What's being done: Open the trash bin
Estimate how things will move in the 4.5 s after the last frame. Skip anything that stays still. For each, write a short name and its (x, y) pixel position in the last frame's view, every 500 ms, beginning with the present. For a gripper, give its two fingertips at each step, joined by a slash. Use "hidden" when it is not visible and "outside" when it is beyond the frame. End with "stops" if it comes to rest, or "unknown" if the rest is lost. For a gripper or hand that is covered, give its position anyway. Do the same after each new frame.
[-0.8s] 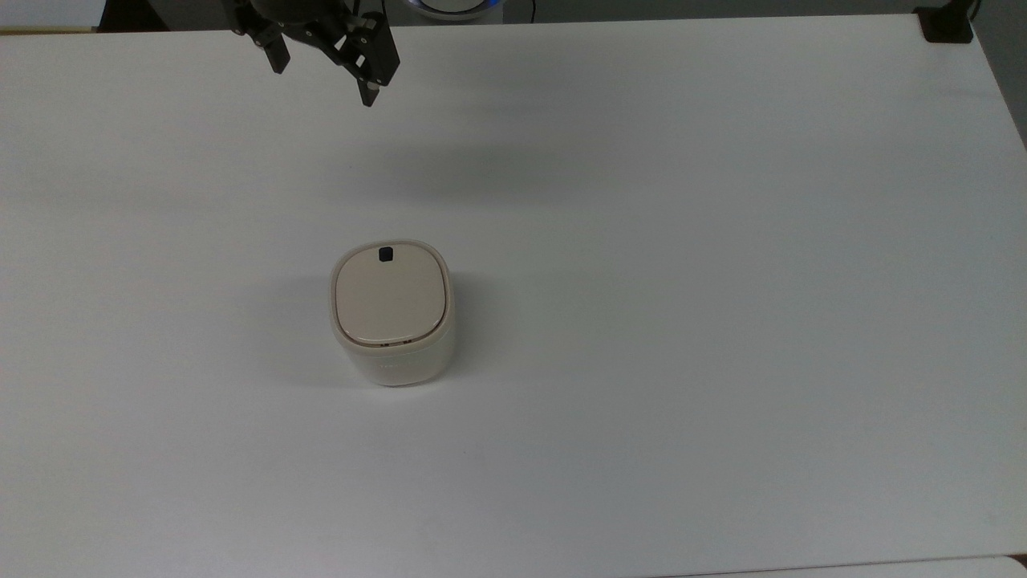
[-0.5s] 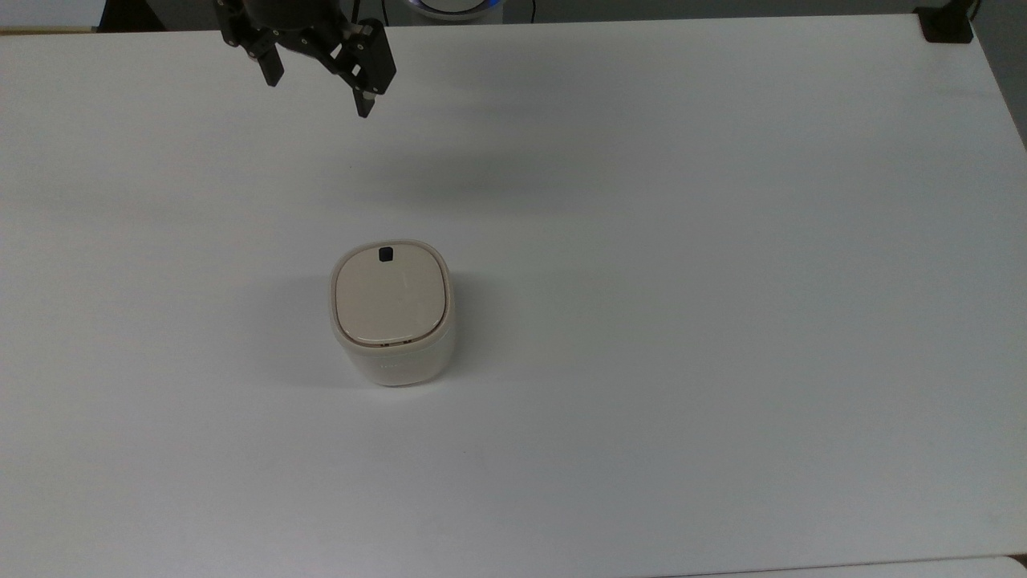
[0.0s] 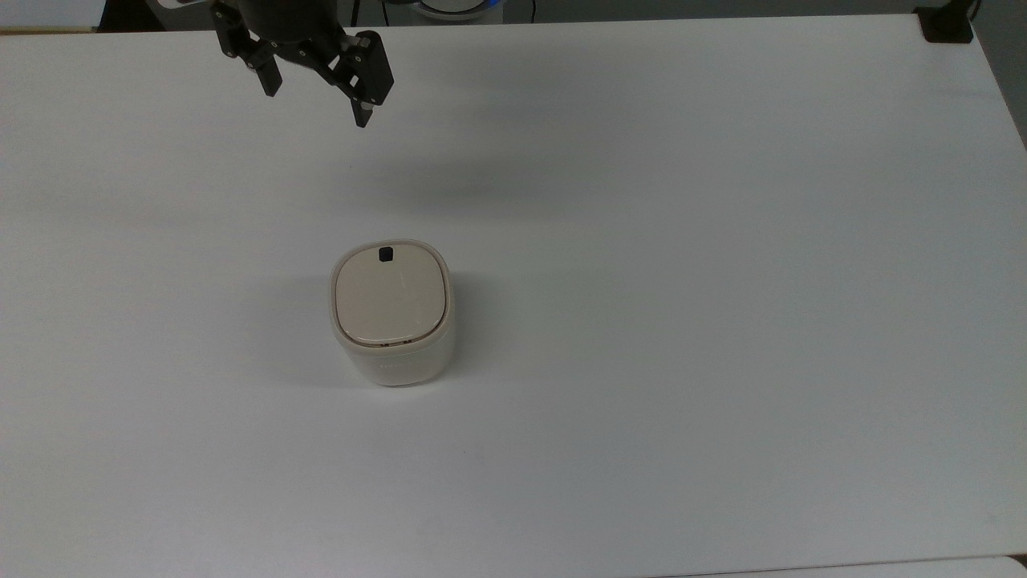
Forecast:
gripper: (283, 96)/(363, 121) (289, 105)/(359, 123) (323, 132)/(326, 133) (331, 213)/(332, 213) (375, 246)/(376, 246) (389, 258)/(389, 258) (389, 259)/(390, 259) (391, 262)/(392, 262) (393, 263)/(394, 263) (388, 163)/(390, 163)

